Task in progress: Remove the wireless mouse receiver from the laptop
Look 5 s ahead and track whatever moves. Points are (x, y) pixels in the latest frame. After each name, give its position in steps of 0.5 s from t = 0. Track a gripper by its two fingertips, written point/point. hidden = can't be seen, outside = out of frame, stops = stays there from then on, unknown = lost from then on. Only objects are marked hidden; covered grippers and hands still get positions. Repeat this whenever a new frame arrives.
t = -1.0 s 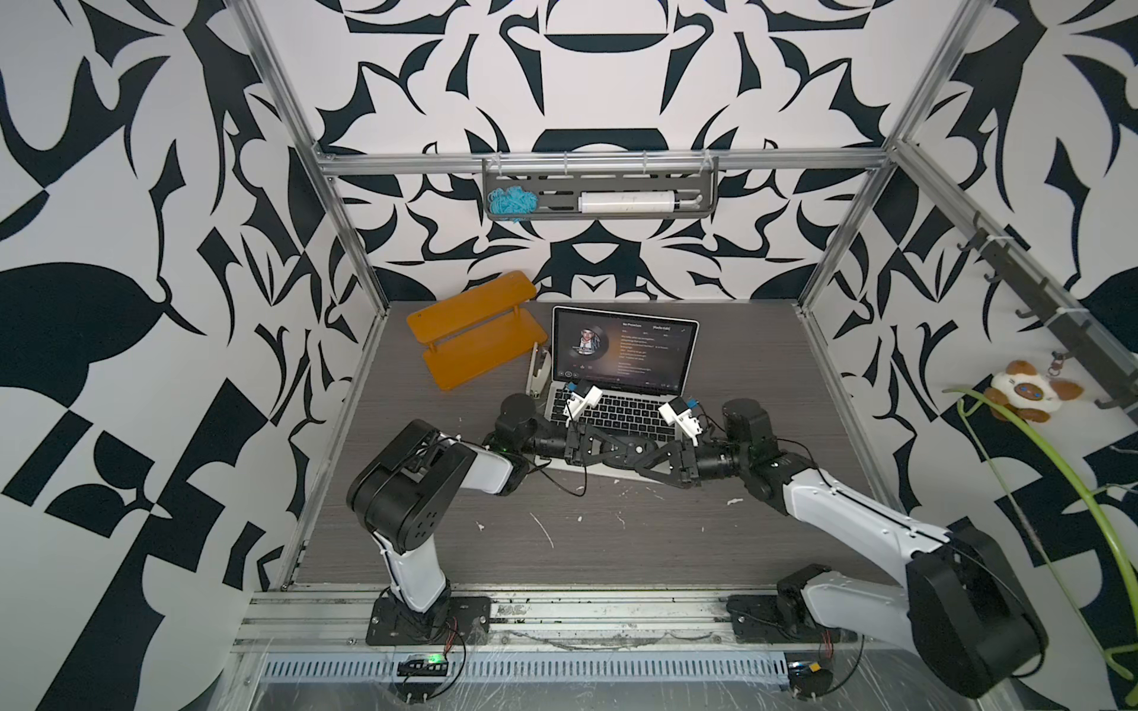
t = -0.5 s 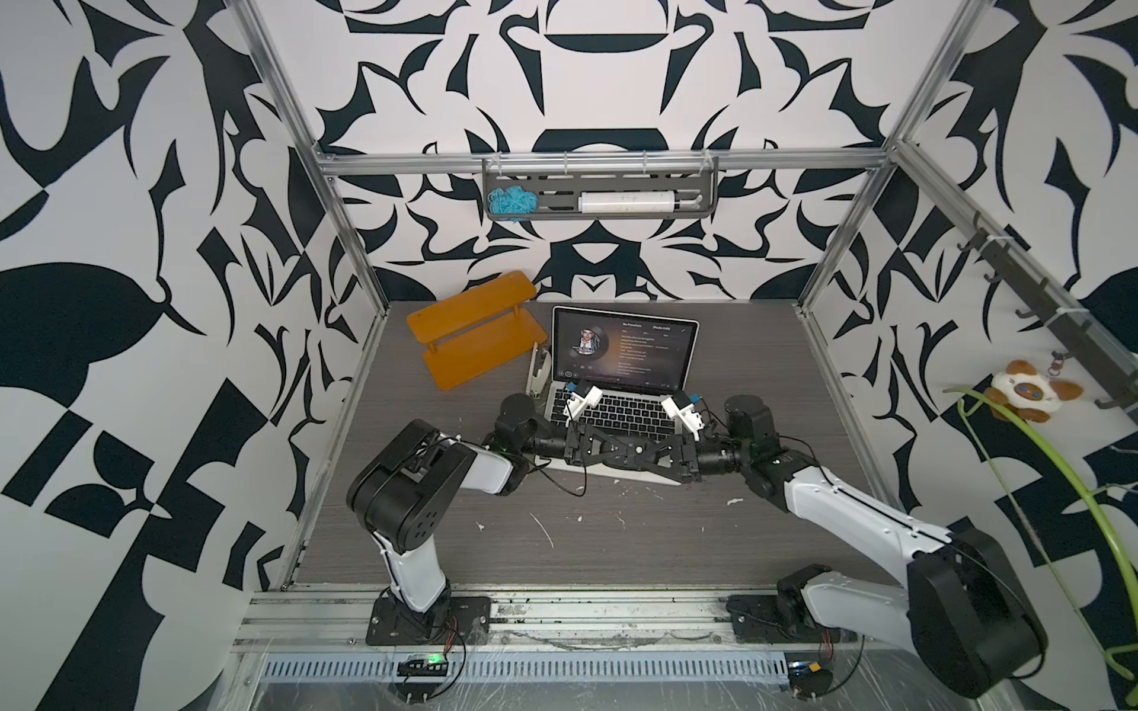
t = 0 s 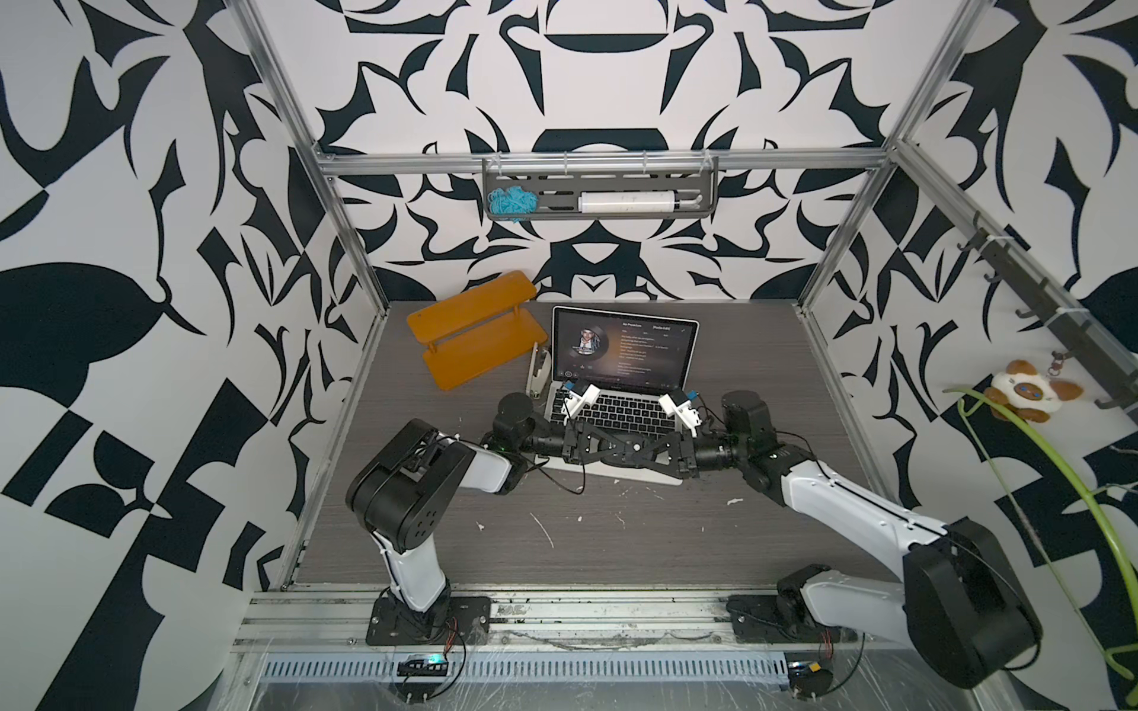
black wireless mouse: (629, 451) (624, 448) (624, 451) (624, 457) (623, 457) (631, 453) (689, 430) (677, 439) (684, 444) (708, 437) (708, 437)
robot's left gripper: (622, 450)/(622, 448) (618, 449)/(619, 447) (619, 452)/(620, 450) (620, 456)/(620, 455) (619, 457)/(619, 455) (604, 448)/(605, 443) (537, 418)/(564, 415) (504, 440)/(540, 438) (497, 444)/(535, 441) (473, 425)/(513, 421) (441, 411)/(483, 410)
robot's right gripper: (636, 459)/(639, 462) (626, 458)/(632, 461) (617, 459)/(628, 462) (637, 441)/(642, 447) (625, 453)/(628, 457) (629, 451)/(634, 453) (693, 420)/(708, 420) (708, 428)/(718, 420) (690, 449)/(711, 436) (747, 404)/(778, 412) (748, 419)/(776, 425)

